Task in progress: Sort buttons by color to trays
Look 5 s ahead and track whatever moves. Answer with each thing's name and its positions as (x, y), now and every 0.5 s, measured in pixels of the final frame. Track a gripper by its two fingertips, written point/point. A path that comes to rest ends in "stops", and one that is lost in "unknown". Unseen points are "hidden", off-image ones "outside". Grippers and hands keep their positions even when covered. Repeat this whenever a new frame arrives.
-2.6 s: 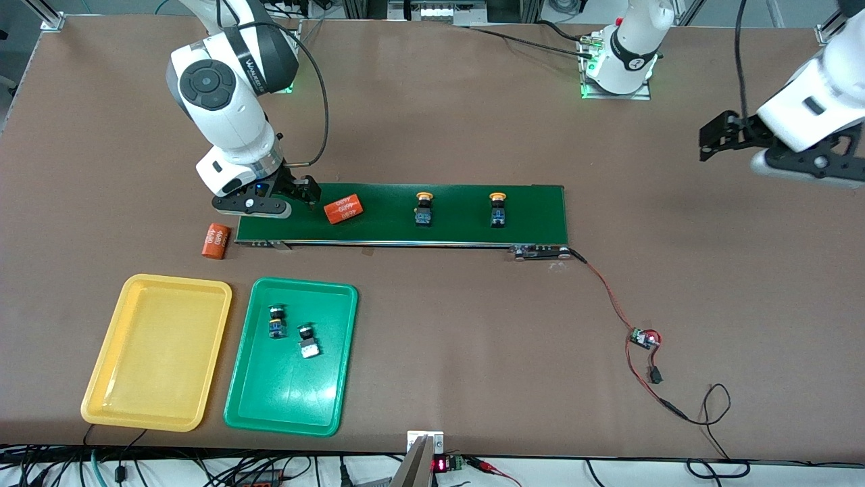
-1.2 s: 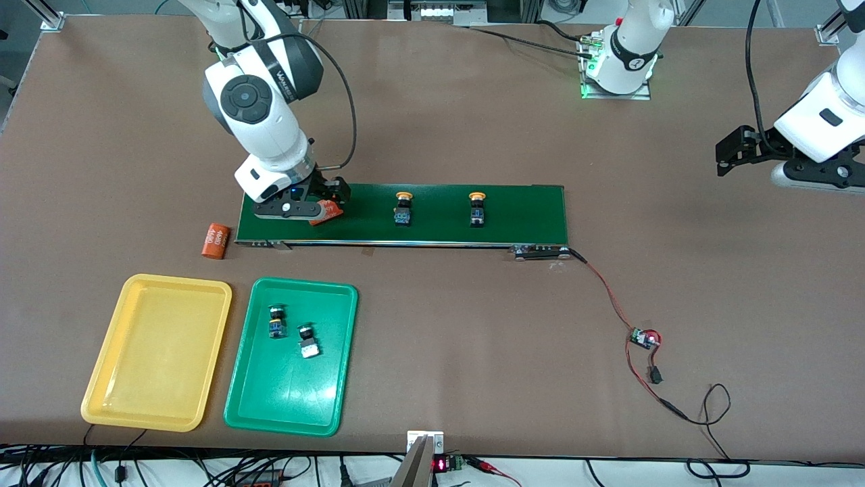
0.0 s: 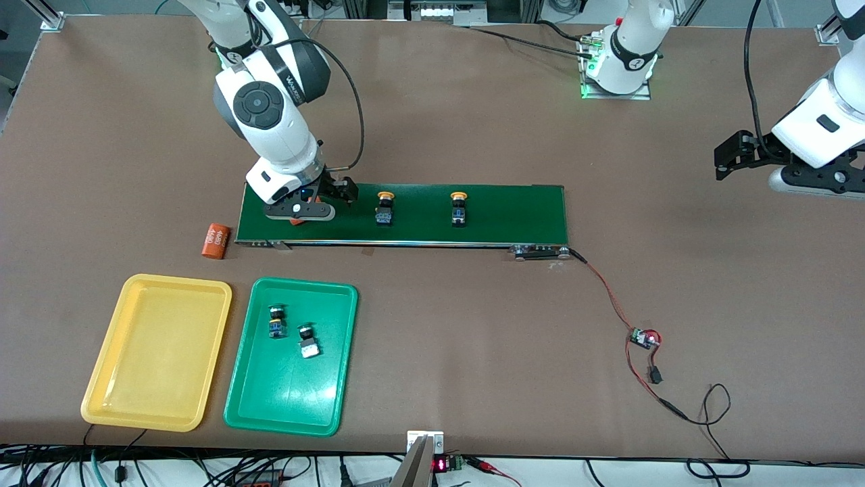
orange cylinder: (304, 212) (296, 212) (288, 212) (281, 212) (273, 211) (265, 211) (257, 210) (250, 210) (242, 209) (234, 202) (221, 192)
yellow-capped push button: (384, 208) (377, 208) (369, 208) (362, 208) (354, 208) (349, 208) hidden hidden (334, 211) (277, 238) (209, 275)
yellow-capped push button: (458, 208) (451, 208) (444, 208) (436, 208) (428, 208) (420, 208) (412, 207) (405, 207) (397, 207) (390, 207) (382, 207)
robot's right gripper: (307, 204)/(346, 205) (311, 205)/(350, 206) (313, 205)/(352, 206) (318, 208)/(356, 209) (320, 208)/(357, 209) (324, 205)/(361, 206) (320, 208)/(356, 209) (317, 214)/(350, 216) (324, 218)/(339, 219) (267, 246)/(284, 247) (204, 286)/(221, 285)

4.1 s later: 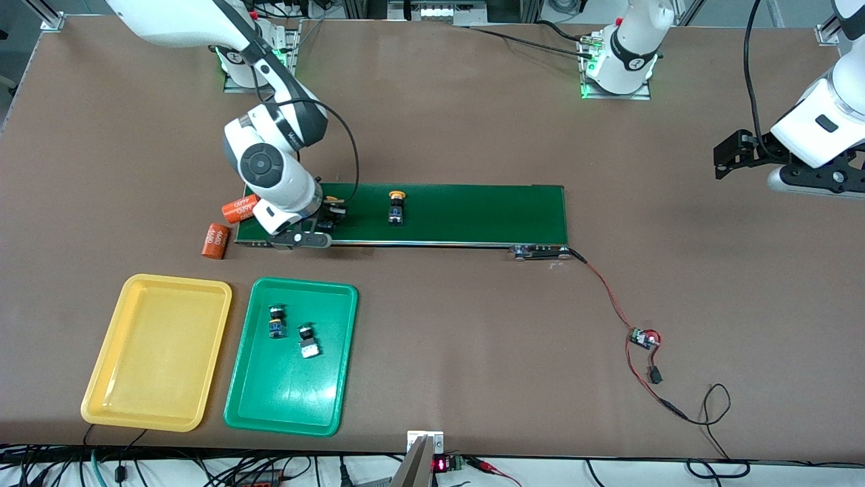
orange cylinder: (241, 208) (232, 200) (213, 189) (184, 177) (160, 168) (143, 160) hidden hidden (112, 149) stops
orange cylinder: (215, 241) (210, 242) (200, 242) (189, 242) (183, 242) (184, 242) hidden hidden (185, 242) stops
yellow-capped push button: (334, 211) (261, 246) (199, 285) (175, 316) (174, 327) stops
yellow-capped push button: (396, 207) (388, 207) (381, 207) (374, 207) (366, 207) (358, 207) (351, 207) (343, 207) (335, 207) (327, 207) (320, 207)
robot's right gripper: (319, 221)/(334, 222) (245, 256)/(263, 257) (195, 295)/(212, 293) (162, 330)/(179, 327) (154, 334)/(180, 330) (147, 328)/(184, 323) (164, 290)/(204, 290) (238, 239)/(278, 241) (286, 214)/(322, 213) (294, 209)/(331, 208) (298, 215)/(334, 214)

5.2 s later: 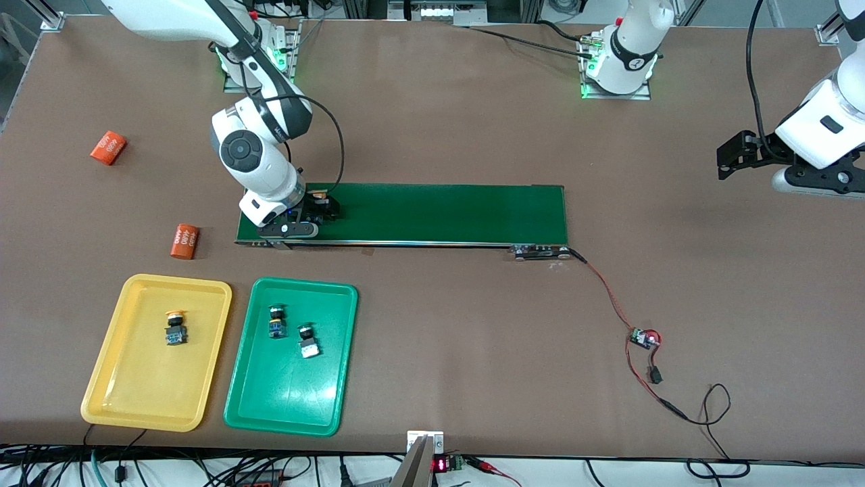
yellow-capped push button: (318, 207) (310, 210) (246, 243) (203, 285) (191, 308) (191, 312) stops
robot's right gripper: (297, 218)/(331, 217) (299, 222)/(312, 222) (241, 259)/(256, 259) (193, 303)/(207, 302) (180, 321)/(194, 320) (175, 321)/(200, 319) (162, 322)/(202, 318) (124, 274)/(170, 273) (84, 205)/(142, 205) (46, 140)/(109, 142) (75, 143)/(133, 142)

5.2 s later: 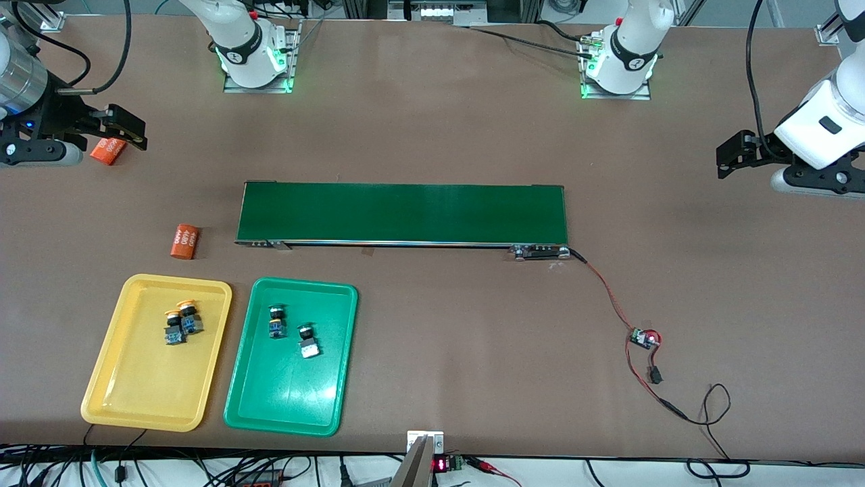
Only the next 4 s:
robot's right gripper: (88, 146)/(143, 146) (99, 149)/(154, 149) (97, 153)/(152, 152) (94, 153)/(149, 152) (92, 153)/(147, 153) (92, 153)/(146, 153) (96, 157)/(151, 156) (98, 159)/(153, 158) (107, 164)/(160, 163)

